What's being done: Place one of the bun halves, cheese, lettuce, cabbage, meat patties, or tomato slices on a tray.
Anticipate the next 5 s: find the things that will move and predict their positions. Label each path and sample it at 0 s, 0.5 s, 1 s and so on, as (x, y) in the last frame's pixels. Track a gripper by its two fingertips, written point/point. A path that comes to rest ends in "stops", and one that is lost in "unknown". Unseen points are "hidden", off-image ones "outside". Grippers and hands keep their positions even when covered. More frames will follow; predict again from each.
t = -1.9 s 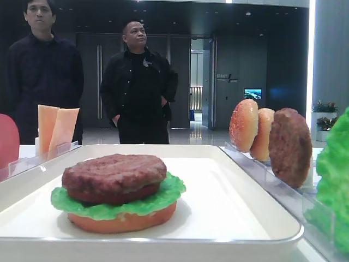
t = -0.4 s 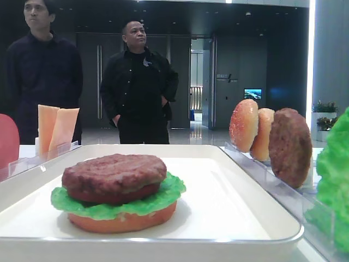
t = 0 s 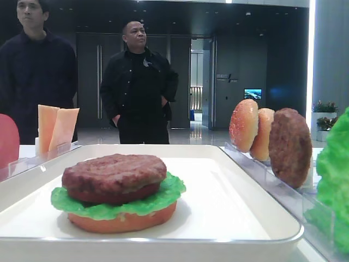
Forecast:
robot's left gripper: outside outside outside outside outside outside outside outside/(2, 67) outside/(16, 74) (34, 74)/(64, 73) (47, 73)/(78, 72)

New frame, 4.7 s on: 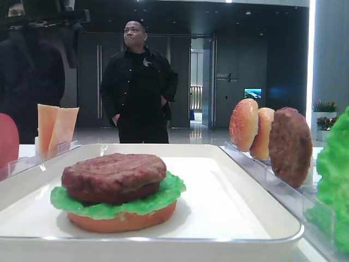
orange cheese slice: (63, 133) (63, 133) (63, 133) (63, 133) (63, 133) (63, 133) (63, 133) (62, 133) (63, 128) (65, 117) (66, 105)
robot's left gripper: (44, 73)/(75, 72) (45, 76)/(76, 75) (56, 93)/(86, 93) (55, 95)/(86, 96) (55, 108)/(85, 109) (56, 118)/(87, 120) (56, 120)/(84, 122) (57, 120)/(80, 122) (63, 123)/(72, 124) (67, 123)/(69, 124) (73, 96)/(75, 96)

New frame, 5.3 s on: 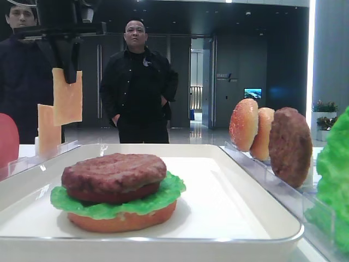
orange cheese slice: (68, 97) (61, 79) (54, 61) (82, 64) (111, 74) (114, 97) (123, 106) (137, 108) (139, 125) (135, 132) (132, 142)
robot's left gripper: (61, 85)/(63, 85) (70, 65)/(72, 64) (50, 44)/(53, 43) (73, 43)/(76, 41) (123, 63)/(125, 60) (105, 106)/(108, 103) (124, 86)/(127, 83) (139, 101)/(141, 98) (137, 111)/(139, 108) (132, 117)/(135, 114) (126, 131)/(129, 128)

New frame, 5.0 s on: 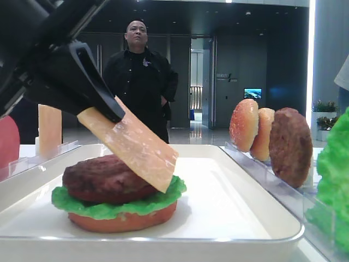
orange cheese slice: (132, 143) (129, 145) (126, 148) (124, 149) (120, 152) (121, 159) stops
robot's left gripper: (126, 131)/(129, 128) (120, 137)/(123, 134) (116, 142)/(120, 138) (113, 145)/(120, 138) (100, 155)/(128, 131) (84, 139)/(116, 113) (25, 123)/(61, 102) outside outside outside outside

